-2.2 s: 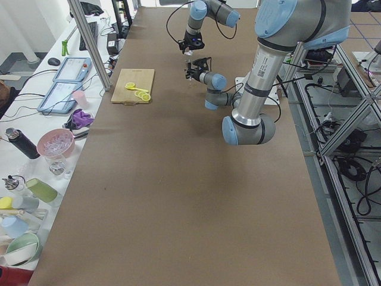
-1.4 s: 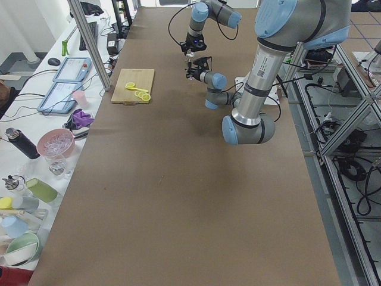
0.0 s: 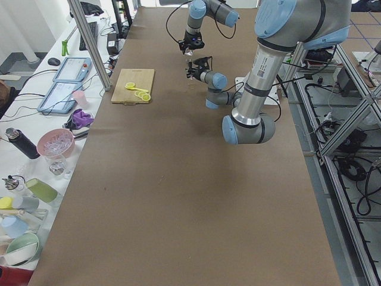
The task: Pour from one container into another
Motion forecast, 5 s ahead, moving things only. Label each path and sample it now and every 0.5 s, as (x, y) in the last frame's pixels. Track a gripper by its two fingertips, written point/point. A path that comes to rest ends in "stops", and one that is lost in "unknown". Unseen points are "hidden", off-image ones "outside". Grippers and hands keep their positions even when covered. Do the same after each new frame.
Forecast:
small clear glass cup: (189, 52) (184, 50) (180, 48) (175, 46) (173, 44) (170, 42) (169, 40) (169, 38) (170, 37) (172, 37) (173, 40)
steel jigger: (190, 70) (189, 69) (188, 68) (187, 67) (179, 72) (170, 78) (165, 82) (165, 85) (166, 87) (167, 90) (177, 98)
robot's left gripper: (187, 70)/(190, 69) (187, 70)/(190, 69) (187, 71)/(189, 70) (184, 69)/(187, 69) (173, 67)/(176, 66) (163, 78)/(165, 77) (160, 86)/(163, 85) (161, 88)/(164, 87) (162, 86)/(164, 86) (160, 91)/(163, 90) (173, 100)/(175, 98)
robot's right gripper: (193, 55)/(185, 56) (187, 52)/(180, 52) (184, 51)/(176, 51) (181, 51)/(174, 51) (178, 49)/(171, 49) (175, 47)/(168, 46) (173, 45)/(166, 43) (173, 44)/(167, 42) (175, 42)/(169, 40) (176, 42)/(171, 40) (176, 44)/(171, 42)

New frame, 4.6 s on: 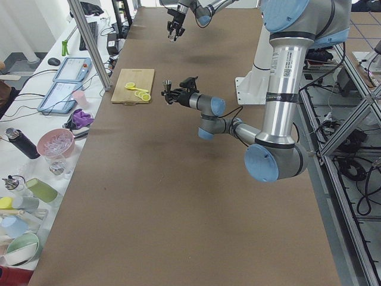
small clear glass cup: (172, 38) (174, 40) (175, 42) (177, 44) (178, 46) stops
steel jigger: (167, 91) (180, 100) (182, 105) (182, 110) (182, 115) (183, 119) (184, 122) (186, 126) (187, 129) (189, 132) (189, 135)
robot's left gripper: (162, 93)/(164, 92) (175, 102)/(177, 100) (178, 109)/(179, 106) (177, 113)/(178, 110) (175, 118)/(175, 115) (177, 123)/(176, 120) (178, 127)/(178, 123) (179, 129)/(179, 126) (180, 133)/(180, 129) (183, 134)/(183, 131) (183, 136)/(183, 133)
robot's right gripper: (176, 43)/(171, 40) (177, 45)/(172, 42) (177, 47)/(172, 44) (178, 49)/(174, 46) (181, 51)/(177, 49) (183, 53)/(178, 51) (183, 53)/(178, 51) (183, 53)/(178, 51) (183, 53)/(178, 51) (185, 52)/(176, 49) (183, 48)/(174, 45)

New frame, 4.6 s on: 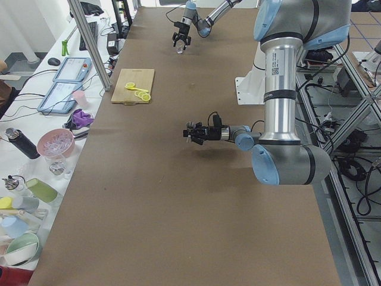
steel jigger: (189, 132) (189, 136) (189, 140) (189, 142) (189, 143) stops
robot's left gripper: (183, 135)/(183, 132) (183, 137)/(183, 134) (182, 143)/(182, 140) (182, 146)/(183, 143) stops
robot's right gripper: (185, 52)/(176, 49) (183, 47)/(174, 43) (180, 38)/(171, 34) (175, 32)/(167, 27) (172, 25)/(168, 19) (178, 17)/(177, 10) (184, 12)/(186, 6) (189, 9)/(191, 4) (192, 7)/(195, 2) stops

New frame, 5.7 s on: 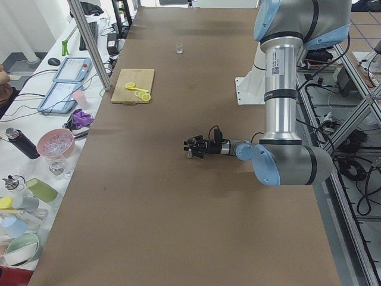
robot's left gripper: (184, 147)/(184, 144) (184, 149)/(185, 143) (187, 152)/(187, 140) (187, 150)/(187, 138) (187, 149)/(188, 137) (188, 148)/(189, 135) (188, 149)/(190, 136) (189, 150)/(191, 137) (191, 148)/(193, 135) (192, 137)/(195, 124) (192, 127)/(194, 114)

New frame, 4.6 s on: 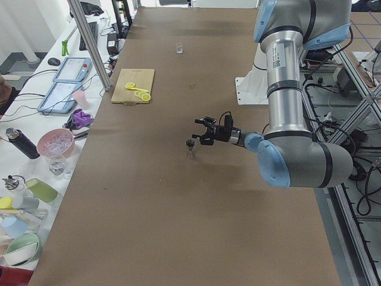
robot's left gripper: (192, 135)/(195, 121) (192, 124)/(194, 111) (192, 114)/(193, 102) (192, 110)/(193, 100) (187, 103)/(190, 94) (165, 93)/(171, 85) (134, 98)/(143, 90) (112, 121)/(124, 111) (108, 143)/(117, 127) (129, 167)/(133, 147) (159, 202)/(163, 181)

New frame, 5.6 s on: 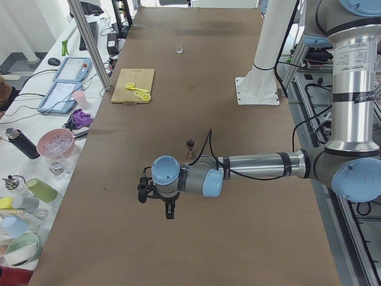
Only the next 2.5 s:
robot's left gripper: (172, 213)/(172, 192) (172, 208)/(171, 187) (182, 208)/(181, 187) (184, 211)/(182, 190) (185, 214)/(184, 193) (186, 214)/(184, 193)

